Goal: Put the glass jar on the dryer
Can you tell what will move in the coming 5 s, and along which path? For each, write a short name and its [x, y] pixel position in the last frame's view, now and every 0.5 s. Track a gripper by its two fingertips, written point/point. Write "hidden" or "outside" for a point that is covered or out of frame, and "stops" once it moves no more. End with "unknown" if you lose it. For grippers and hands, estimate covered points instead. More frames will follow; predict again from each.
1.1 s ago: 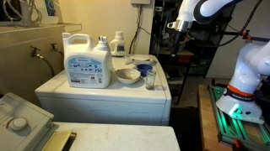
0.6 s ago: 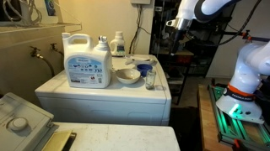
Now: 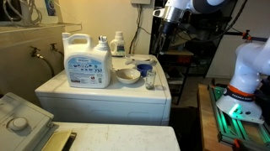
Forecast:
clear glass jar: [150, 79] [150, 79] [150, 79] [150, 79] [150, 78] [150, 76] [159, 91] [159, 105] [158, 111] [153, 121] [157, 129]
gripper: [156, 53]/[159, 59] [151, 64]/[153, 70] [150, 67]/[155, 74] [149, 71]/[154, 78] [148, 75]/[151, 80] [147, 72]/[152, 77] [155, 86]/[165, 91] [152, 101]/[164, 106] [152, 104]/[164, 109] [146, 115]/[158, 122] [151, 123]/[162, 131]

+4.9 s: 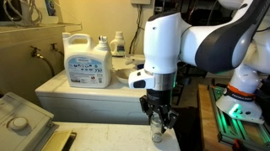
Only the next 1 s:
clear glass jar: [157, 128] [159, 135] [159, 135]
gripper: [150, 122]/[162, 129] [151, 128]/[168, 138] [145, 120]/[169, 135]

